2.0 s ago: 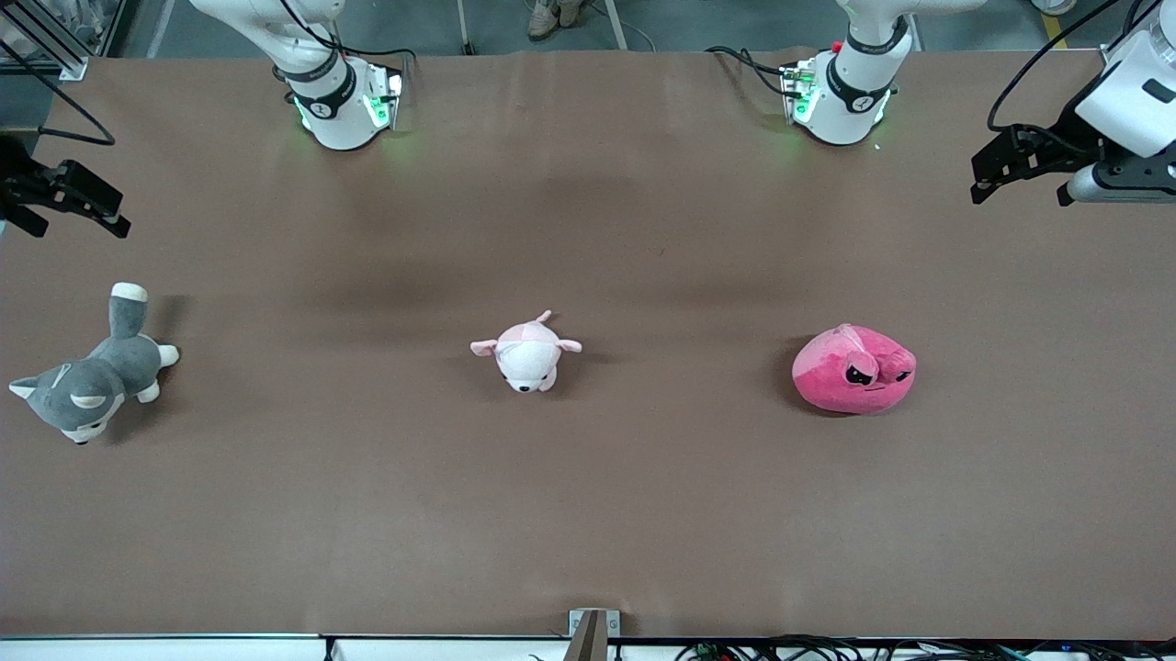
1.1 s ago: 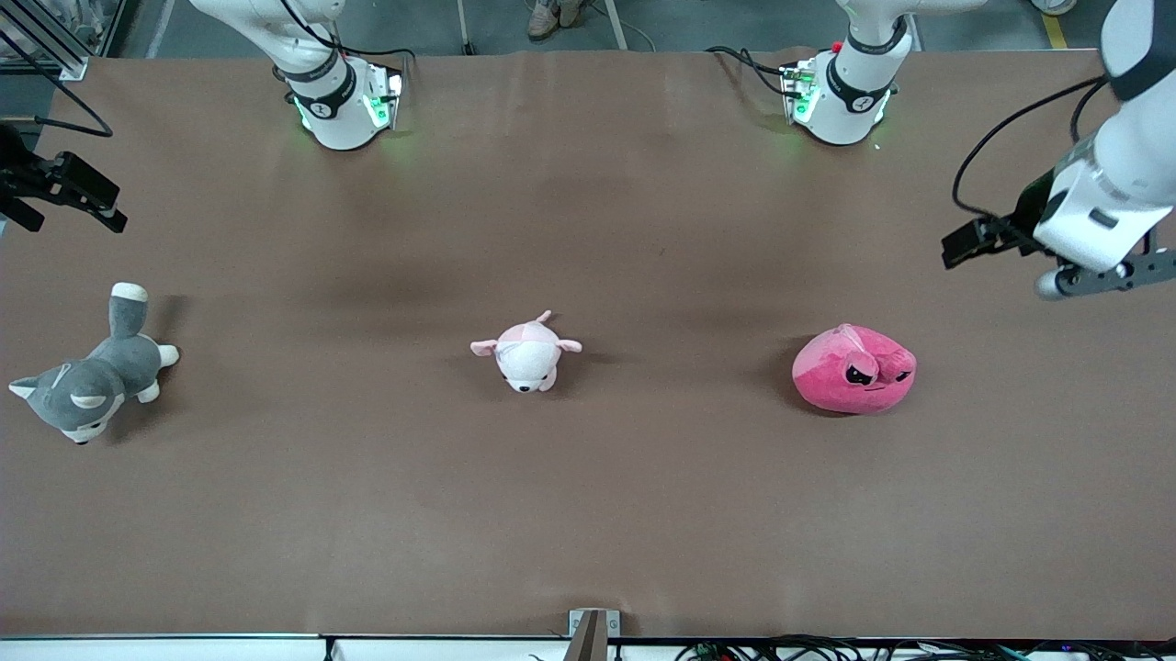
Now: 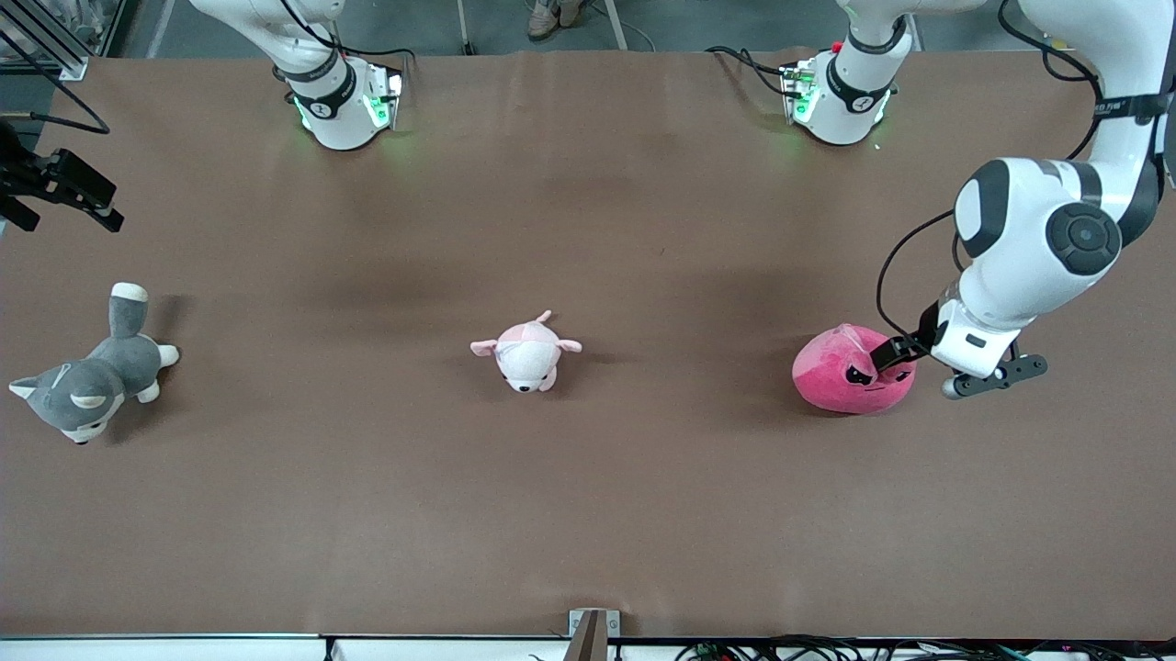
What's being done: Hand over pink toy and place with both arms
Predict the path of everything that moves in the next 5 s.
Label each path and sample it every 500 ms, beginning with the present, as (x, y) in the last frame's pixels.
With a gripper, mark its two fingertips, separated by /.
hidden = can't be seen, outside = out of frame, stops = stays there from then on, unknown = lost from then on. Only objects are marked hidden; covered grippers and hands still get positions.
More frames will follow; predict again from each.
round bright pink plush toy: (854, 369) (851, 369) (853, 369) (853, 369) (854, 369) (857, 371) (852, 373) (791, 345) (684, 308) (582, 268) (518, 246)
robot's left gripper: (880, 367)/(931, 352) (874, 374)/(923, 359) (881, 374)/(929, 358) (887, 369)/(936, 353) (883, 372)/(925, 358) (890, 373)/(905, 368) (890, 373)/(900, 371) (834, 342)/(844, 340) (699, 287)/(710, 285) (578, 240)/(589, 237) (518, 216)/(530, 214)
robot's right gripper: (38, 225)/(117, 226) (36, 225)/(116, 226) (37, 225)/(116, 226) (38, 225)/(117, 226) (37, 225)/(116, 226) (39, 225)/(118, 226) (41, 224)/(120, 225) (42, 224)/(121, 224) (43, 224)/(122, 224) (44, 224)/(122, 224) (72, 235)/(149, 233)

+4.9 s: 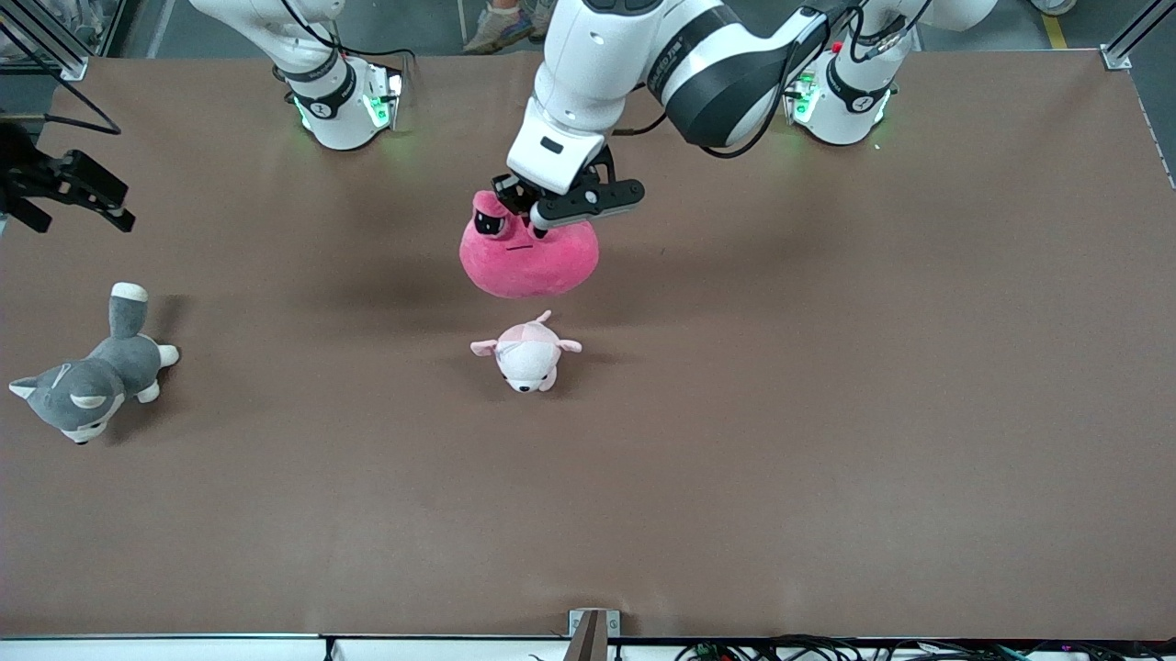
round bright pink plush toy: (529, 250) (507, 242) stops
robot's left gripper: (526, 221)/(537, 218) (504, 210)/(515, 208) stops
robot's right gripper: (51, 227)/(129, 226) (134, 264)/(205, 256) (171, 261)/(237, 246) (317, 238)/(375, 211) (415, 230)/(468, 195) (421, 230)/(474, 195) (423, 228)/(475, 194) (428, 223)/(476, 190) (445, 216)/(486, 188) stops

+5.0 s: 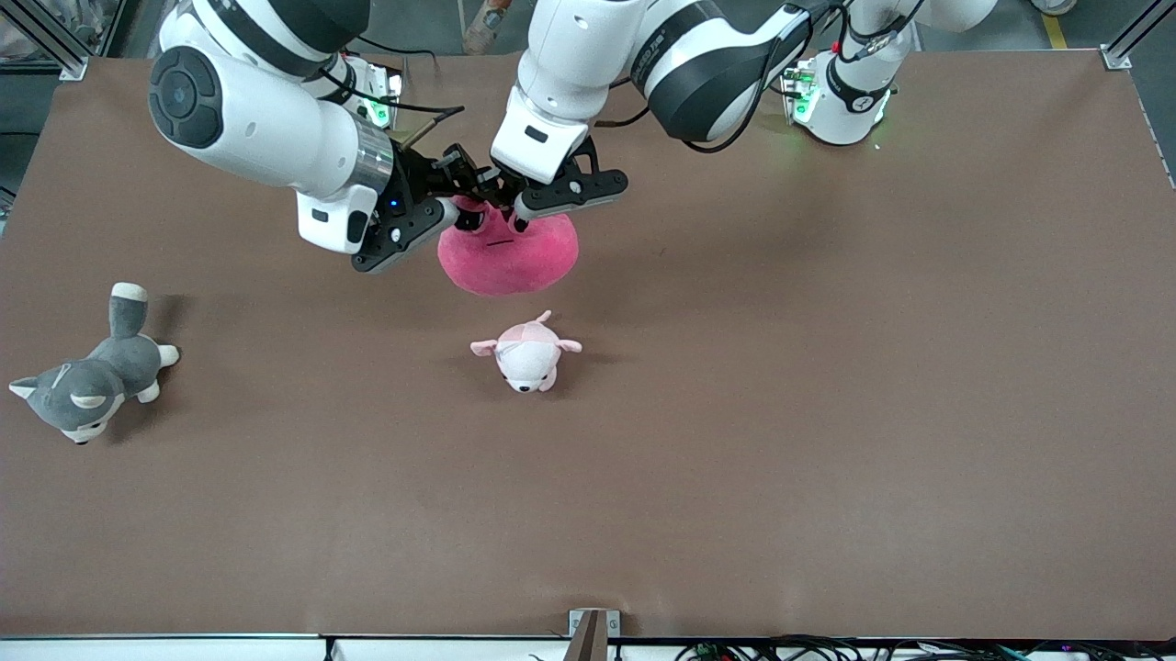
round bright pink plush toy: (507, 246) (513, 246) (508, 250) (482, 257) (466, 254) (369, 276) (296, 301) (284, 325) (300, 336) (311, 346) (313, 354)
robot's left gripper: (505, 214)/(516, 212) (505, 215)/(516, 212) (506, 215)/(515, 213) (490, 217)/(538, 206) (568, 241)/(627, 216) (737, 255)/(807, 235) (877, 255)/(955, 246) (960, 215)/(1043, 210) (960, 201)/(1042, 196) (973, 203)/(1055, 197) (979, 204)/(1060, 197)
robot's right gripper: (450, 216)/(482, 194) (464, 209)/(472, 203) (461, 210)/(467, 207) (459, 209)/(464, 205) (432, 210)/(437, 207) (329, 237)/(335, 235) (252, 264)/(257, 262) (234, 298)/(239, 296) (253, 314)/(257, 311) (272, 323)/(276, 320) (271, 330)/(274, 327)

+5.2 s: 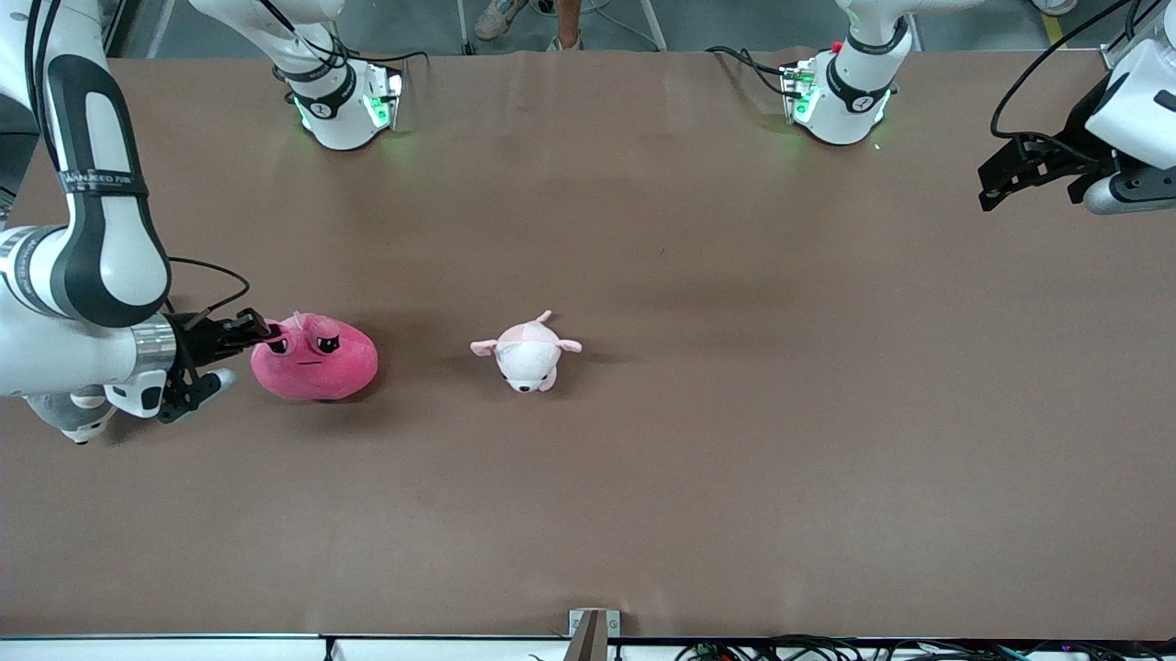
robot's right gripper: (272, 333)/(276, 330) (275, 340)/(278, 338) (274, 348)/(279, 345) (247, 363)/(278, 345) (202, 354)/(241, 332) (103, 349)/(160, 332) outside/(83, 324) outside/(52, 317) outside/(48, 275) outside/(73, 269) outside/(82, 262)

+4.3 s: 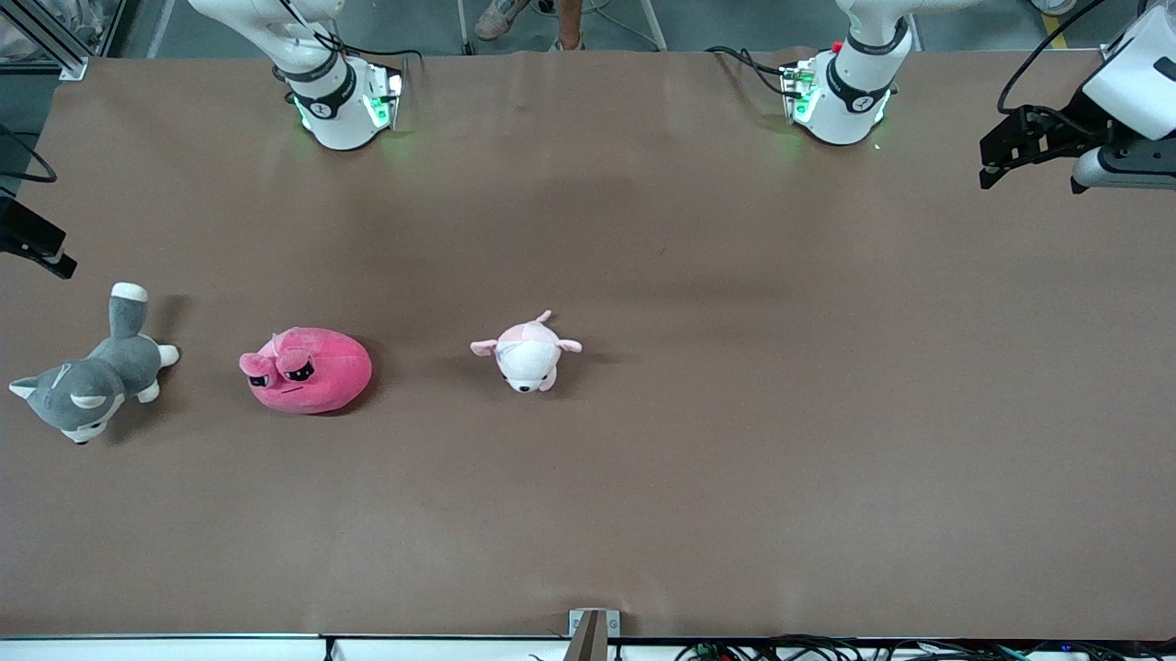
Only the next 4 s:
robot's left gripper: (985, 183)/(1069, 187) (986, 183)/(1070, 187) (990, 182)/(1074, 186) (994, 181)/(1079, 184) (995, 181)/(1080, 184) (996, 179)/(1082, 182) (990, 178)/(1074, 182) (1010, 180)/(1093, 182) (1013, 179)/(1096, 181)
robot's right gripper: outside/(68, 272) outside/(78, 264) (0, 256)/(83, 257) outside/(81, 257) (11, 257)/(94, 257) (6, 257)/(89, 257) (7, 257)/(90, 257) (20, 248)/(101, 248) (34, 256)/(114, 255)

